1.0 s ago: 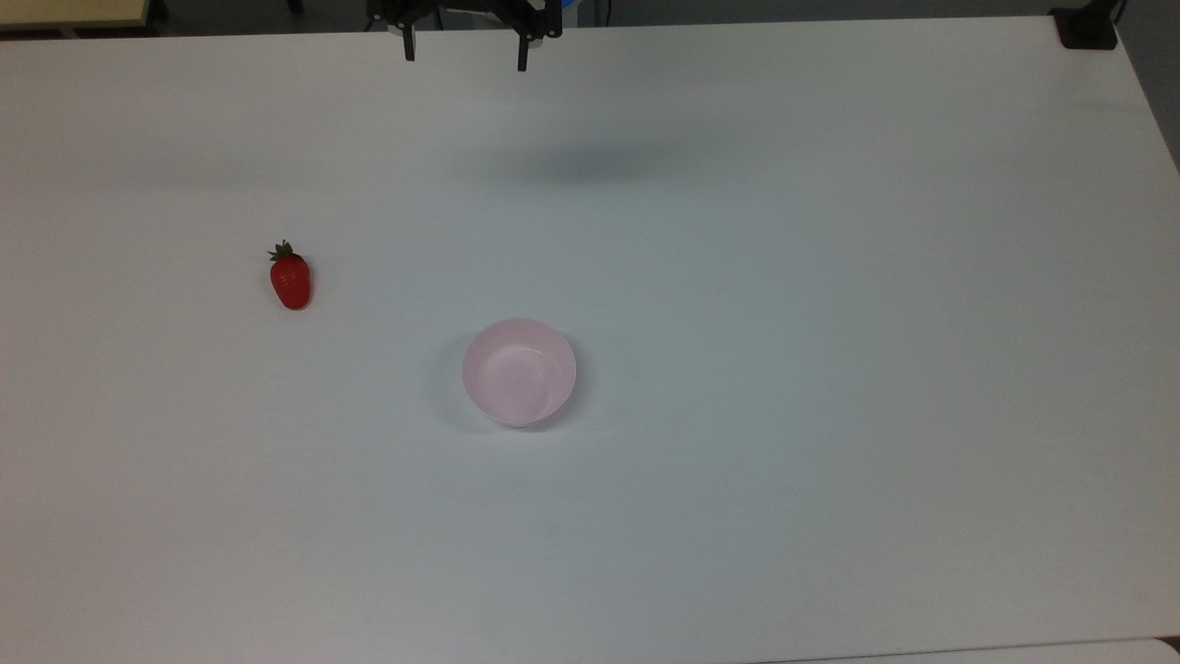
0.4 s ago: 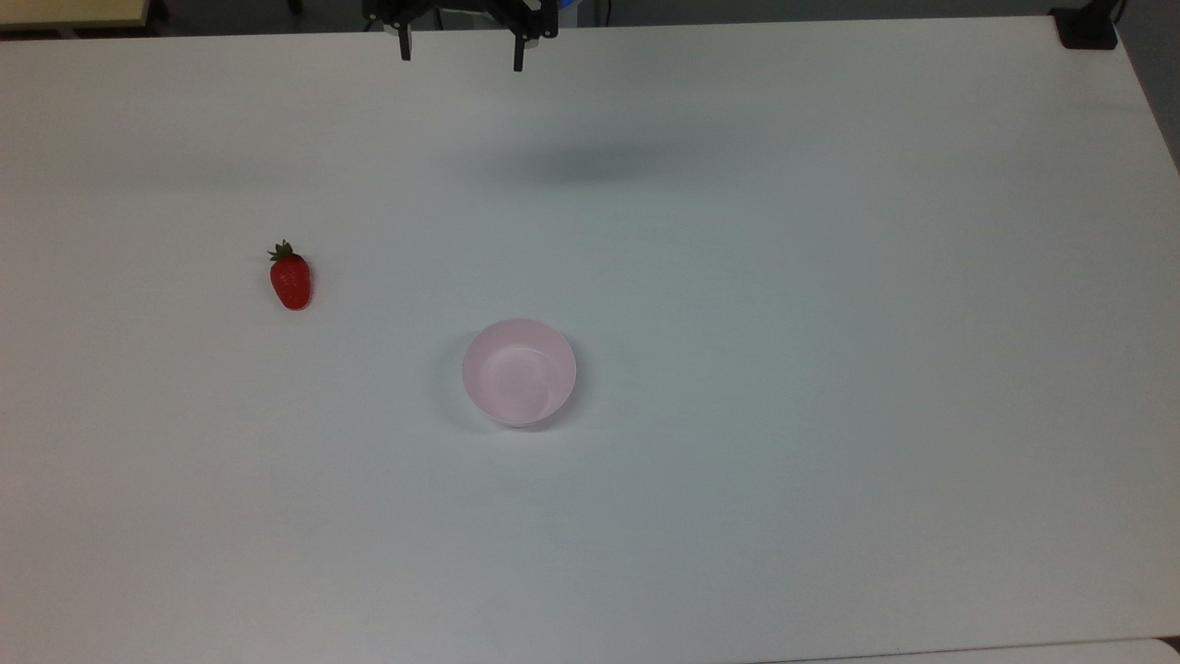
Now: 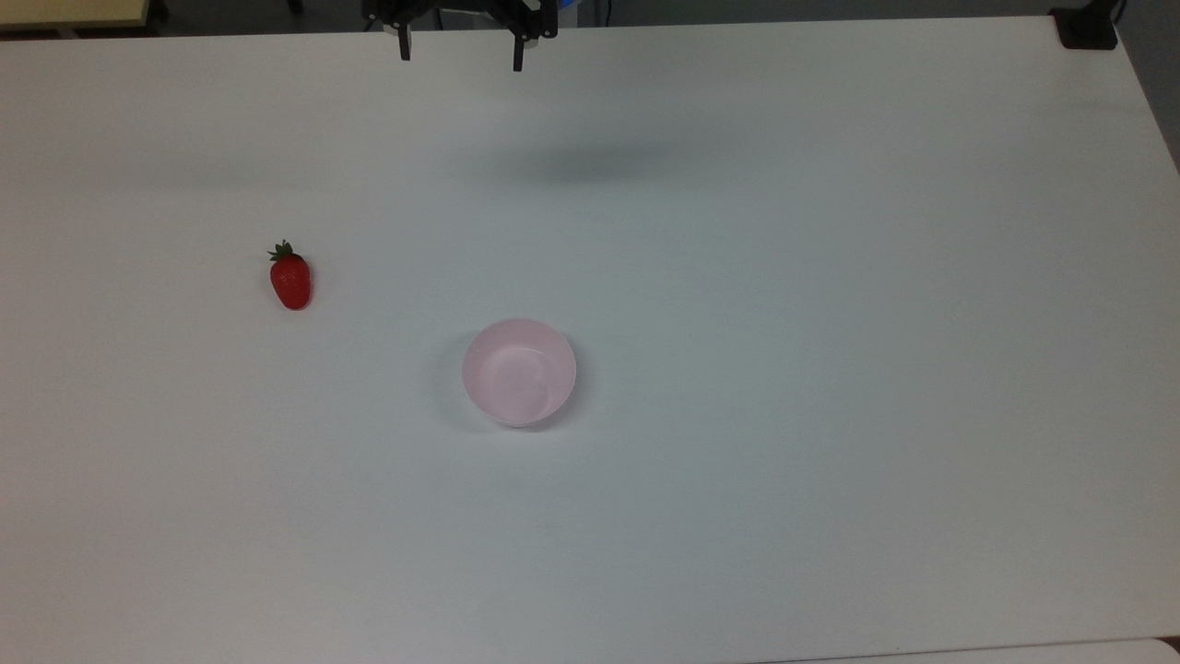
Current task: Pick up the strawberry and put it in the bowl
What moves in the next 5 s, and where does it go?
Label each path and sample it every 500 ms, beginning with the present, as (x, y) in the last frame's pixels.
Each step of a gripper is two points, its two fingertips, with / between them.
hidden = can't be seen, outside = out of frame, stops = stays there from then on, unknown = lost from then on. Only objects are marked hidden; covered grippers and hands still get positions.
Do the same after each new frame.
black robot gripper: (406, 59)/(516, 70) (404, 59)/(516, 70) (404, 59)/(516, 70) (404, 57)/(516, 68) (404, 57)/(516, 68) (404, 57)/(516, 68) (396, 58)/(509, 69) (318, 97)/(430, 106) (223, 210)/(322, 213) (246, 261)/(319, 261) (268, 282)/(319, 282)

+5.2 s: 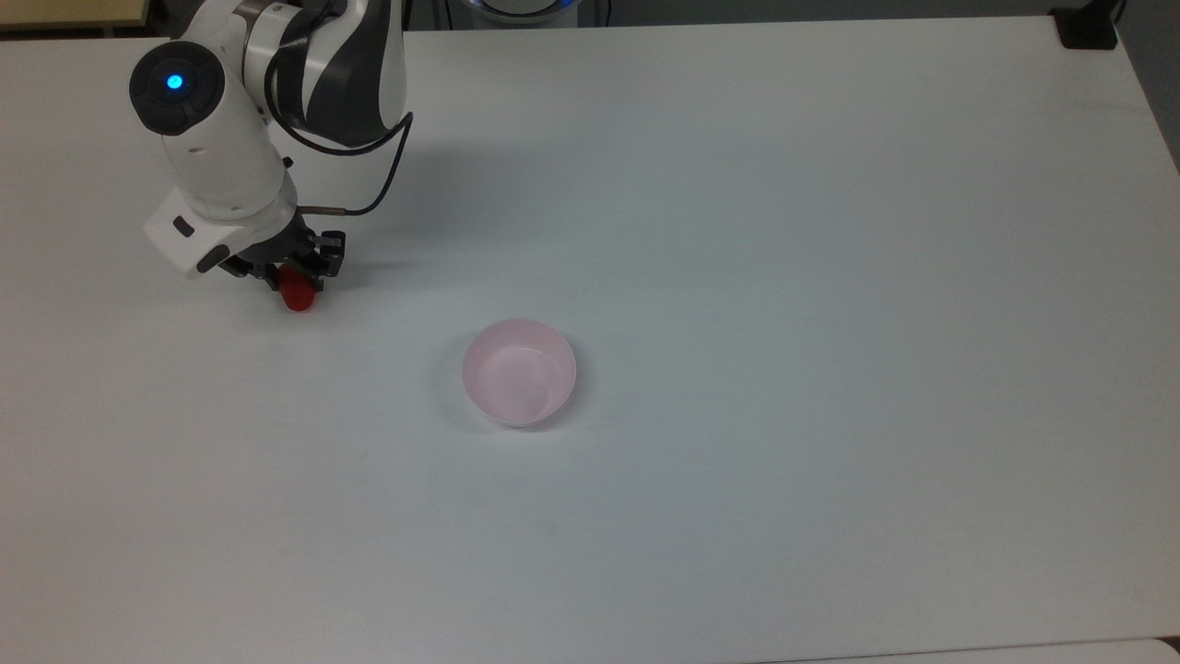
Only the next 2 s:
red strawberry: (295, 282) (370, 307) (507, 341) (505, 380) (503, 380)
black robot gripper: (277, 290)/(319, 290) (349, 314)/(395, 319) (484, 345)/(532, 351) (475, 324)/(551, 335) (465, 205)/(566, 220)

